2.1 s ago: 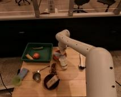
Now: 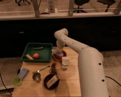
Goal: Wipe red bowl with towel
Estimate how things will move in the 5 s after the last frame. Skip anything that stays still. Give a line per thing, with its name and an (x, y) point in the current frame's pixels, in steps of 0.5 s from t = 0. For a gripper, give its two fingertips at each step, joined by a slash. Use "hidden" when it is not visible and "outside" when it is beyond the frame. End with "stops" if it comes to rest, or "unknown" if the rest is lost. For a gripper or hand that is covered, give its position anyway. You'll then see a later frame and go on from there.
blue-gray towel: (58, 53) (57, 54) (57, 55) (56, 56) (60, 55) (61, 53) (60, 52) (58, 55) (61, 55) (61, 53) (58, 54)
white bottle with dark stripe: (65, 63) (65, 63) (65, 63) (65, 63) (66, 63) (69, 62) (73, 62) (75, 63) (73, 62) (69, 61) (69, 61)
robot's right gripper: (60, 52)/(59, 51) (60, 52)/(59, 51) (60, 52)/(60, 51) (59, 54)/(59, 54) (63, 55)/(62, 54) (65, 51)/(65, 51) (61, 50)/(61, 50) (60, 54)/(60, 54) (64, 54)/(63, 54) (63, 51)/(63, 51) (58, 53)/(58, 52)

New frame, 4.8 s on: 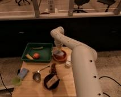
blue-gray towel: (58, 53) (57, 56) (61, 56) (59, 54) (60, 54) (61, 55) (63, 54) (58, 53) (57, 55) (60, 54) (60, 53)
robot's right gripper: (60, 52)/(59, 51) (59, 54)/(58, 54) (63, 55)/(63, 54) (63, 52)/(62, 51) (59, 52)/(58, 52) (61, 55)/(60, 54) (66, 52)/(65, 52) (60, 52)/(60, 51) (57, 54)/(57, 53) (63, 53)/(62, 53) (62, 50)/(61, 50)

